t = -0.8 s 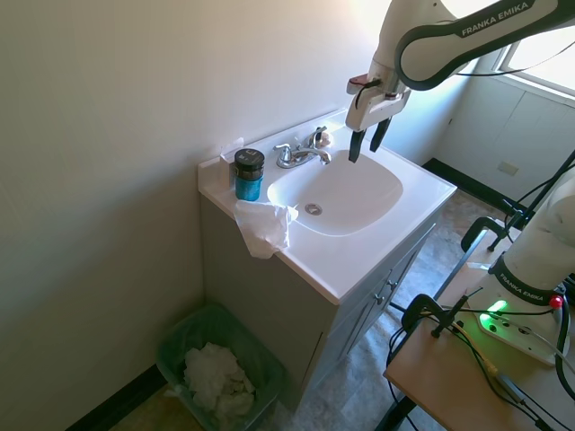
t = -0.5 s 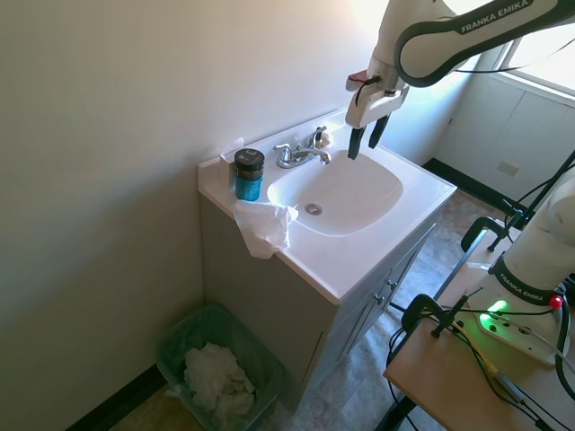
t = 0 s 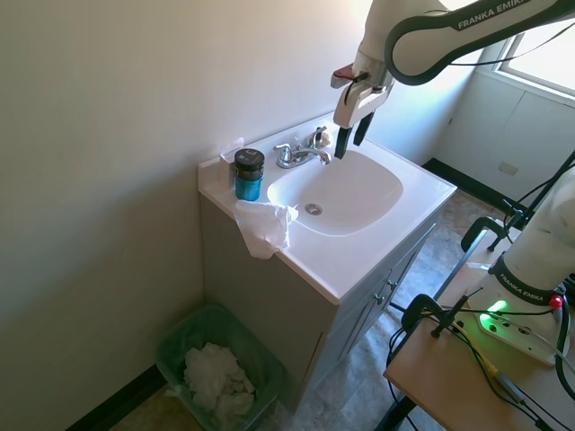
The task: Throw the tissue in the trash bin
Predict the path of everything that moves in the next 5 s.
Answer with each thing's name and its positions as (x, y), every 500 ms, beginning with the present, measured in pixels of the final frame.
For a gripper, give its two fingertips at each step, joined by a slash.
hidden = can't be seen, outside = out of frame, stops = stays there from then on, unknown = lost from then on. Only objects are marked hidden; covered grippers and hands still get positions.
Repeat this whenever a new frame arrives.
white tissue: (264, 227) (264, 227) (264, 227) (264, 227) (265, 227) (271, 224) (270, 221) (246, 213) (231, 239) (219, 273) (212, 293)
robot gripper: (339, 158)/(357, 145) (287, 177)/(308, 161) (277, 201)/(297, 183) (271, 222)/(291, 203) (274, 230)/(292, 211) (280, 225)/(292, 209) (281, 213)/(289, 201) (253, 203)/(261, 194) (235, 222)/(243, 213) (220, 248)/(228, 239) (211, 263)/(218, 255)

